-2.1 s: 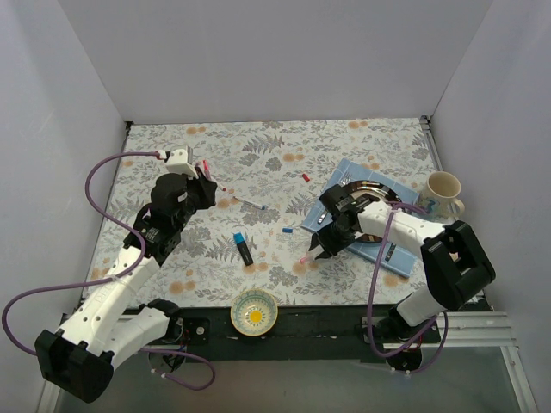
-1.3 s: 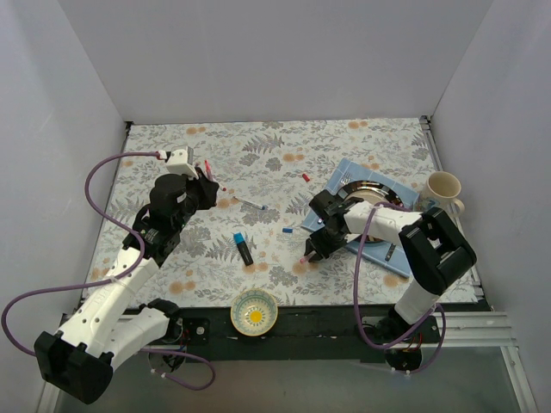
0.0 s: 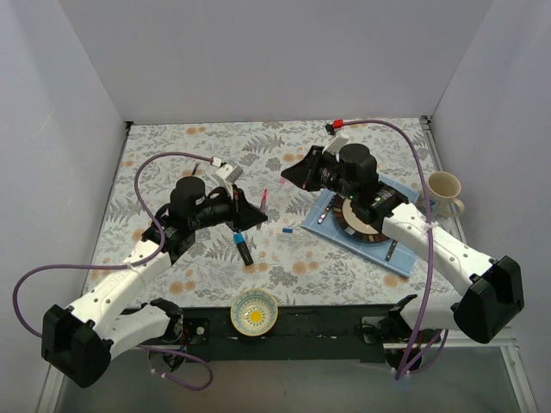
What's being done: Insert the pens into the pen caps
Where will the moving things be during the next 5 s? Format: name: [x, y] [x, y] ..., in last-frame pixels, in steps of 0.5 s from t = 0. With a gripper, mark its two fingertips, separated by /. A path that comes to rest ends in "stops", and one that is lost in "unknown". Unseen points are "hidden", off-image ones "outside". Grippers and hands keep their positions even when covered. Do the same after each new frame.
pink pen cap: [282, 180] [273, 179] [271, 184] [272, 187] [272, 189] [272, 189] [271, 190] [270, 194] [268, 200] [266, 195] [265, 194]
robot's right gripper: [283, 173]/[285, 173] [273, 170]/[274, 170] [272, 177]/[273, 176] [273, 178]/[274, 177] [272, 182]/[273, 181] [271, 182]/[272, 181] [270, 182]/[271, 181] [270, 183]/[271, 182] [269, 197]/[270, 196] [266, 192]/[278, 185] [260, 182]/[265, 178]

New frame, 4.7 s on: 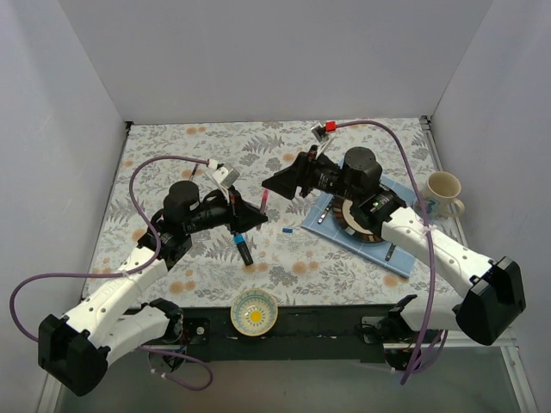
pink pen: [262, 211] [262, 213] [261, 221] [258, 223] [256, 225] [247, 206] [240, 213] [249, 235] [262, 255] stops
pink pen cap: [265, 193] [265, 195] [264, 204] [261, 208] [259, 210] [247, 191] [238, 200] hidden hidden hidden [257, 243]
robot's left gripper: [266, 215]/[268, 217] [266, 217]/[267, 218] [264, 222]/[265, 223] [261, 222]/[263, 223] [259, 226]/[261, 227] [256, 218]/[258, 220] [239, 216]/[242, 216] [260, 250]/[263, 249] [263, 259]/[266, 257] [256, 250]/[265, 246] [229, 194]/[239, 179]
robot's right gripper: [263, 182]/[273, 175] [261, 185]/[261, 185] [263, 194]/[263, 194] [261, 195]/[261, 195] [254, 201]/[254, 201] [257, 192]/[258, 192] [274, 189]/[284, 185] [288, 201]/[303, 197] [290, 205]/[306, 201] [290, 206]/[306, 202] [297, 214]/[316, 211]

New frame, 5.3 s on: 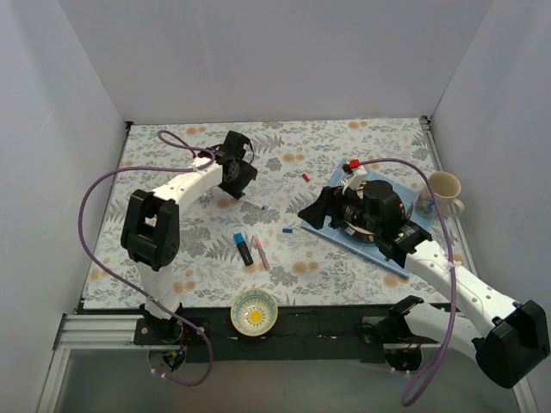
white pen with blue tip: [250, 203] [250, 203] [251, 204] [259, 205] [272, 201] [282, 207] [282, 208] [280, 207] [274, 203] [248, 183] [231, 186]
robot's left gripper: [243, 193]/[252, 181] [243, 212]/[251, 201] [248, 207]/[251, 203] [256, 215]/[258, 213] [273, 203]/[276, 203] [282, 208]/[284, 208] [283, 207]/[286, 208] [286, 210]/[288, 210] [283, 212]/[285, 213] [254, 188]/[257, 189] [238, 190]/[241, 191]
robot's right gripper: [299, 212]/[317, 207] [301, 211]/[318, 206] [301, 212]/[318, 207] [296, 214]/[313, 212] [286, 192]/[302, 192] [279, 194]/[290, 195] [279, 193]/[279, 193] [277, 191]/[278, 191] [275, 192]/[282, 192] [285, 182]/[306, 183] [289, 208]/[305, 218]

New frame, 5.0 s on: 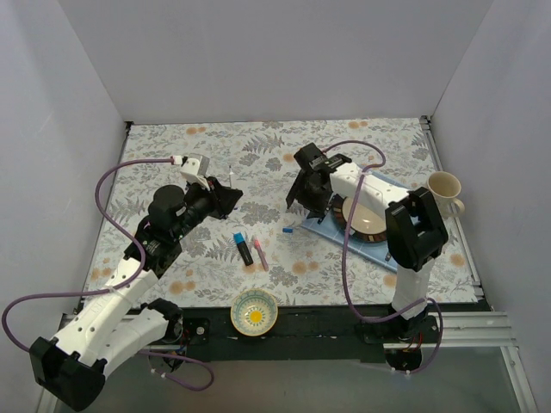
white pen with blue tip: [231, 186] [230, 186] [229, 186] [229, 186] [241, 198] [261, 225] [276, 232] [282, 228] stops
blue pen cap: [288, 230] [288, 230] [288, 234] [288, 236] [298, 235] [297, 205] [294, 196] [291, 201] stops
robot's left gripper: [238, 190]/[241, 190] [236, 189]/[239, 190] [235, 189]/[238, 190] [234, 189]/[237, 189] [245, 200]/[248, 200] [266, 239]/[268, 239] [284, 244]/[285, 244] [288, 233]/[290, 234] stops
robot's right gripper: [290, 208]/[307, 217] [288, 221]/[300, 232] [289, 232]/[291, 235] [291, 234]/[292, 235] [299, 233]/[301, 234] [298, 202]/[300, 202] [293, 188]/[295, 188] [289, 198]/[291, 198] [290, 197]/[291, 197] stops

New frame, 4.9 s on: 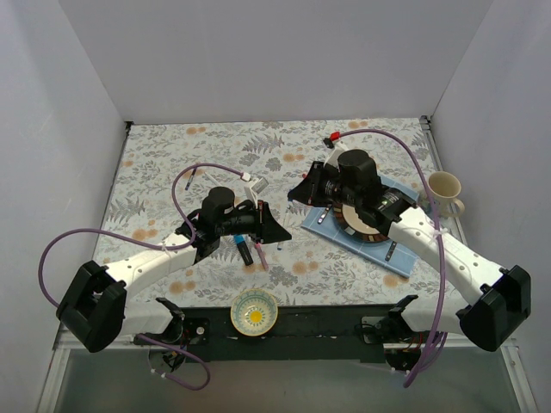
white pen with blue tip: [283, 229] [283, 228] [282, 228] [282, 228] [282, 229] [281, 212] [278, 210] [277, 213] [276, 215] [277, 221] [276, 222]
blue pen cap: [290, 199] [290, 200] [289, 201] [290, 204] [288, 209] [285, 192] [283, 190] [281, 194] [281, 195] [282, 201] [282, 204]
robot's left gripper: [290, 235]/[291, 236] [290, 234]/[291, 235] [289, 234]/[291, 235] [289, 234]/[291, 235] [288, 234]/[290, 235] [287, 221]/[289, 223] [286, 215]/[287, 218] [285, 217]/[286, 220] [284, 218]/[286, 220] [283, 224]/[283, 226] [283, 224]/[283, 227]
robot's right gripper: [290, 193]/[291, 194] [290, 195]/[291, 195] [289, 197]/[291, 197] [289, 199]/[291, 199] [287, 205]/[288, 205] [282, 216]/[291, 209] [272, 181]/[282, 166] [267, 182]/[272, 171] [268, 188]/[268, 187] [269, 196]/[270, 195] [269, 198]/[269, 197]

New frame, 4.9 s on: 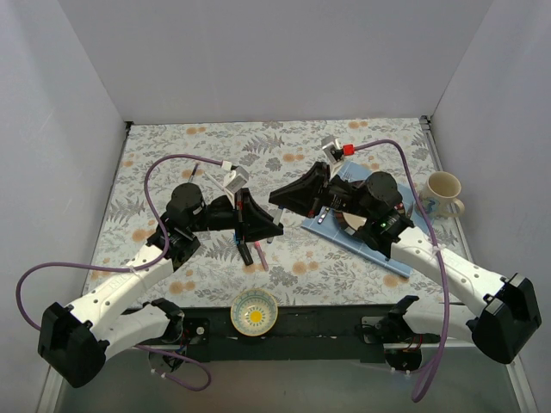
white pen with blue tip: [276, 222] [276, 221] [273, 212] [272, 210] [257, 185] [235, 207] [227, 236] [228, 246] stops
blue pen cap: [282, 204] [282, 204] [281, 195] [280, 194] [262, 165] [233, 189] hidden [220, 233] stops
robot's left gripper: [283, 224]/[283, 227] [282, 225]/[282, 227] [282, 213]/[282, 216] [278, 214]/[278, 217] [269, 188]/[271, 191] [236, 213]/[239, 212] [224, 252]/[228, 250] [213, 239]/[230, 227] [211, 183]/[224, 173] [212, 189]/[221, 183] [216, 193]/[217, 192]
robot's right gripper: [269, 198]/[269, 197] [268, 200]/[268, 199] [267, 189]/[268, 188] [264, 192]/[264, 191] [267, 187]/[276, 176] [293, 191]/[315, 184] [291, 195]/[314, 190] [288, 200]/[311, 194] [288, 220]/[307, 211] stops

